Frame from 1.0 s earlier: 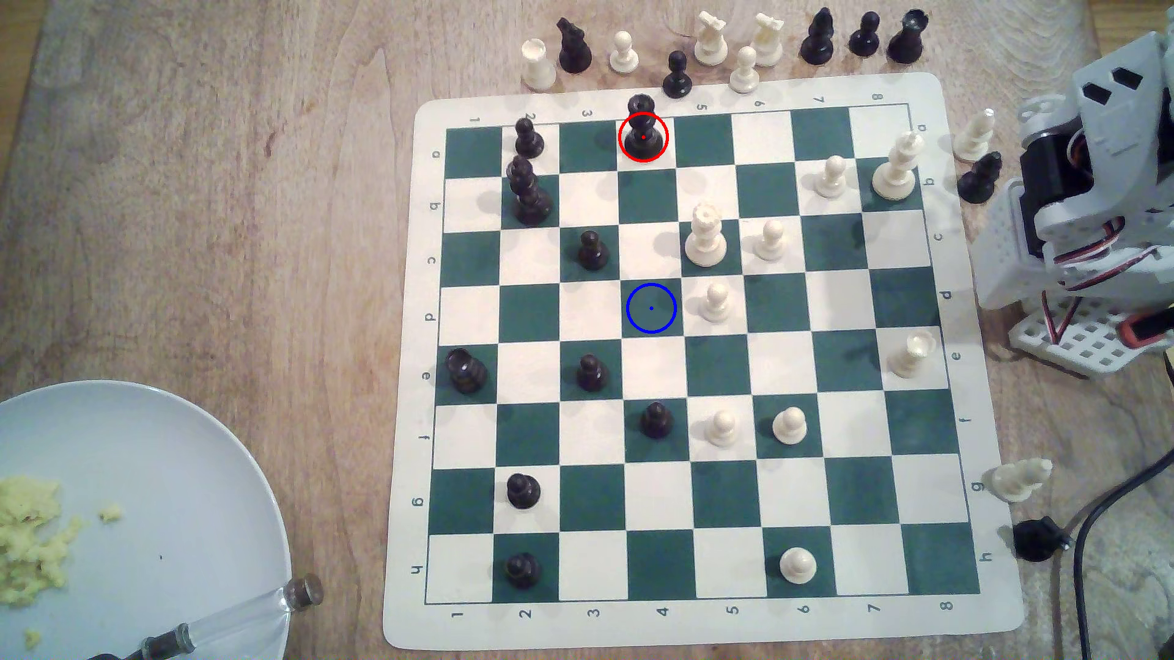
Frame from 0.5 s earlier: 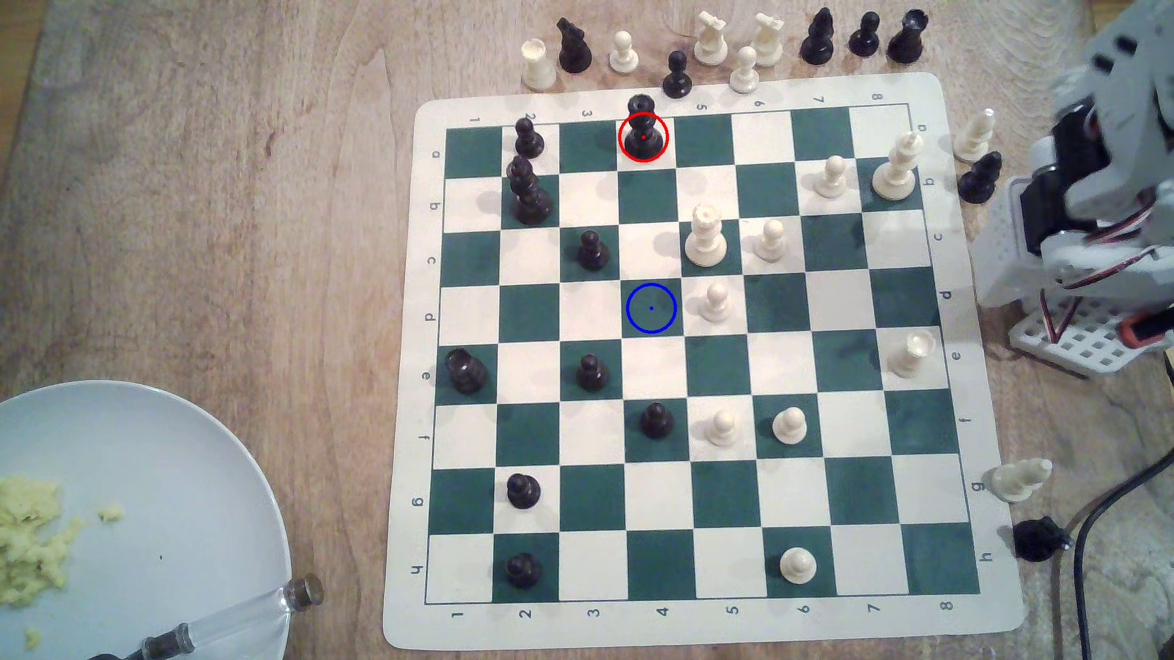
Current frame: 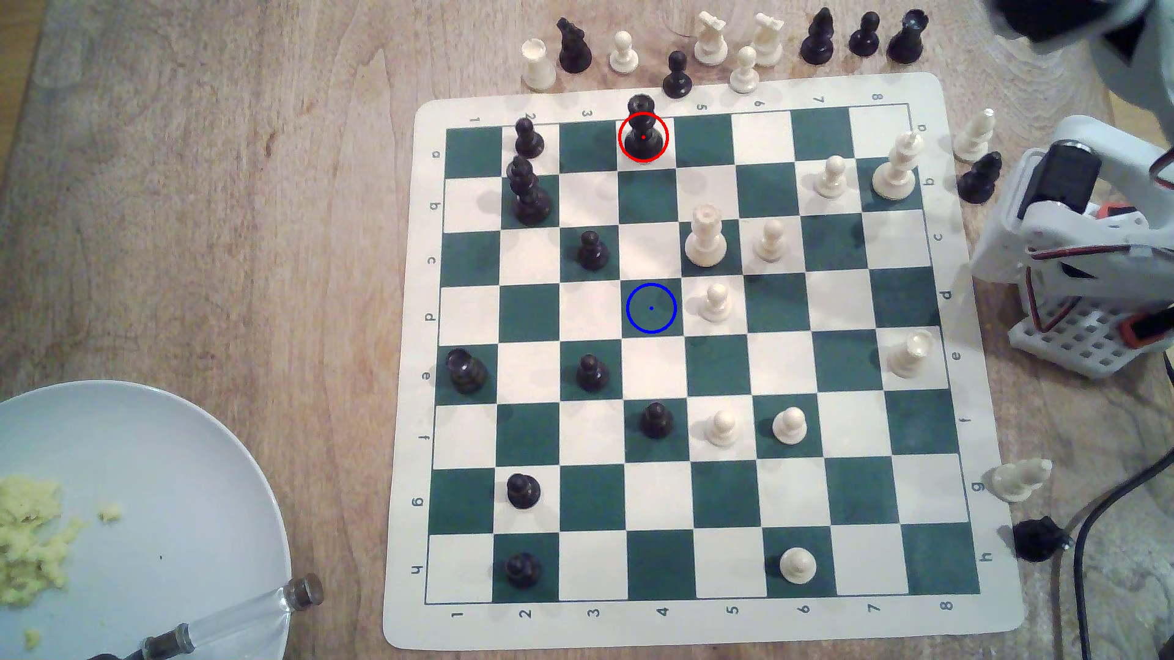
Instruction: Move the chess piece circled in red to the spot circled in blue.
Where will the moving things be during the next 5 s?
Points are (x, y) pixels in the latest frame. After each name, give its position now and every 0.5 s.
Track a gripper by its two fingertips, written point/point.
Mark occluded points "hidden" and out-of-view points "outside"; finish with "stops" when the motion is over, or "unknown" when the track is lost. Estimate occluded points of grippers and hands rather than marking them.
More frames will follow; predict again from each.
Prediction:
black chess queen: (642, 127) (642, 127) (642, 127) (642, 127) (642, 127) (642, 127) (643, 126) (646, 126) (650, 125) (651, 165) (650, 232)
gripper: outside outside (667, 69)/(680, 46) (643, 108)/(658, 80) (644, 135)/(659, 107) (631, 132)/(646, 104) (618, 124)/(631, 100) (614, 136)/(621, 123) (614, 132)/(619, 123) (620, 161)/(623, 150) (629, 280)/(629, 267)

